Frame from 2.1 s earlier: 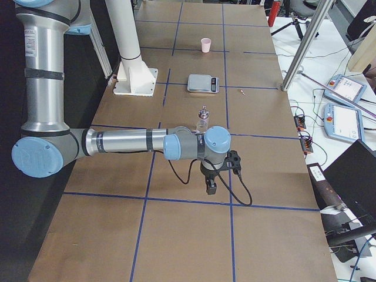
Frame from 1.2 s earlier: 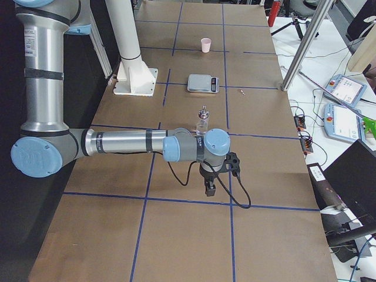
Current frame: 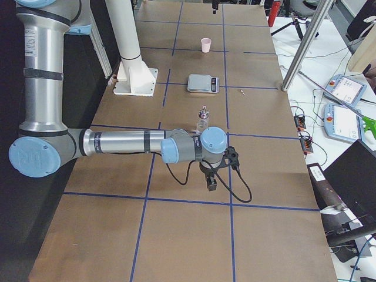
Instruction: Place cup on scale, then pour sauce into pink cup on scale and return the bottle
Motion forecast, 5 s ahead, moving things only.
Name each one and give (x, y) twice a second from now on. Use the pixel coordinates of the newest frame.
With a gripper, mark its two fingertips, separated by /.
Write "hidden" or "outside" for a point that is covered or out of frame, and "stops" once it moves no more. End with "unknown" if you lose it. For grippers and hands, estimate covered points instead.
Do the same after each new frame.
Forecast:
pink cup: (206, 45) (206, 45) (206, 45) (206, 45) (206, 45) (207, 44) (208, 43) (206, 51) (202, 63) (200, 74) (200, 75)
robot's left gripper: (217, 10)/(214, 14) (213, 26)/(211, 31) (211, 31)/(210, 36) (208, 36)/(207, 41) (207, 39)/(206, 43) (205, 42)/(205, 44) (206, 41)/(206, 41) (208, 45)/(208, 45) (202, 64)/(202, 64) (200, 71)/(200, 71) (199, 71)/(199, 73)
robot's right gripper: (205, 167)/(209, 186) (204, 167)/(209, 185) (204, 166)/(210, 185) (204, 166)/(210, 185) (204, 167)/(210, 185) (204, 167)/(210, 185) (206, 165)/(212, 184) (207, 164)/(213, 182) (207, 163)/(213, 181) stops

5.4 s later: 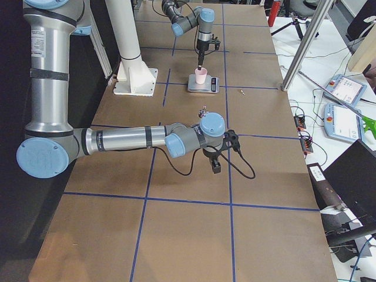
robot's left gripper: (200, 66)/(200, 70) (204, 55)/(204, 60) (211, 48)/(211, 53) (216, 43)/(216, 47) (218, 37)/(217, 42) (221, 32)/(218, 37) (222, 29)/(219, 34) stops
robot's right gripper: (209, 152)/(215, 170) (198, 134)/(200, 151) (185, 121)/(185, 135) (187, 117)/(186, 130) (194, 113)/(194, 125) (199, 115)/(198, 127) (200, 116)/(200, 128) (200, 116)/(200, 128) (202, 117)/(203, 128) (204, 119)/(205, 130) (206, 120)/(206, 130)

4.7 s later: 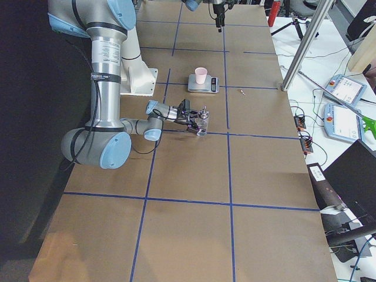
clear glass sauce bottle: (203, 122) (204, 118) (205, 114) (207, 105) (208, 95) (209, 86) (208, 85) (208, 83) (208, 82) stops
robot's left gripper: (223, 27)/(220, 33) (223, 27)/(220, 33) (222, 26)/(219, 32) (221, 24)/(217, 30) (223, 17)/(218, 24) (224, 16)/(219, 22) (223, 15)/(219, 22) stops
robot's right gripper: (205, 119)/(206, 131) (206, 119)/(207, 128) (208, 112)/(210, 120) (214, 103)/(216, 107) (216, 92)/(218, 94) (212, 89)/(214, 87) (211, 91)/(213, 85) (210, 88)/(212, 81) (210, 85)/(212, 77) stops

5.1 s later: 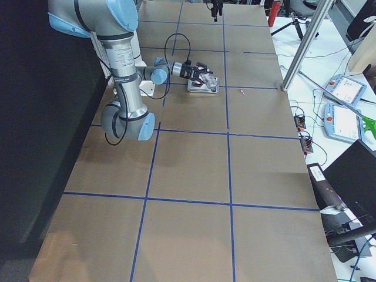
clear glass sauce bottle: (208, 80) (209, 80) (207, 80) (204, 78) (202, 85) (200, 98) (198, 110) (197, 117) (197, 119) stops
robot's right gripper: (210, 84)/(213, 75) (210, 84)/(213, 74) (209, 84)/(212, 75) (207, 82)/(210, 78) (205, 81)/(206, 84) (202, 94)/(203, 102) (201, 109)/(202, 117) (201, 115)/(202, 124) (201, 117)/(201, 125) (200, 119)/(201, 127) (199, 117)/(200, 129)

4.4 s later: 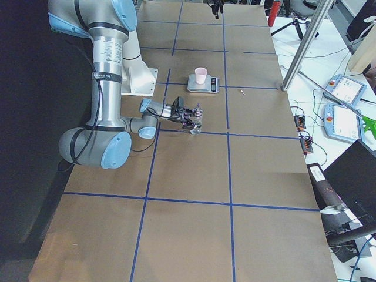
robot's left gripper: (222, 14)/(217, 20) (222, 13)/(217, 19) (222, 12)/(218, 18) (222, 11)/(218, 17) (222, 10)/(218, 16) (222, 10)/(218, 16) (222, 11)/(218, 17) (222, 12)/(218, 18) (219, 13)/(215, 18) (221, 1)/(218, 6) outside
robot's right gripper: (200, 119)/(201, 127) (199, 117)/(200, 128) (198, 118)/(199, 129) (195, 114)/(196, 126) (187, 115)/(188, 126) (178, 123)/(180, 134) (181, 131)/(182, 144) (193, 145)/(194, 158) (208, 163)/(212, 178) (215, 171)/(219, 190) (205, 179)/(206, 199)

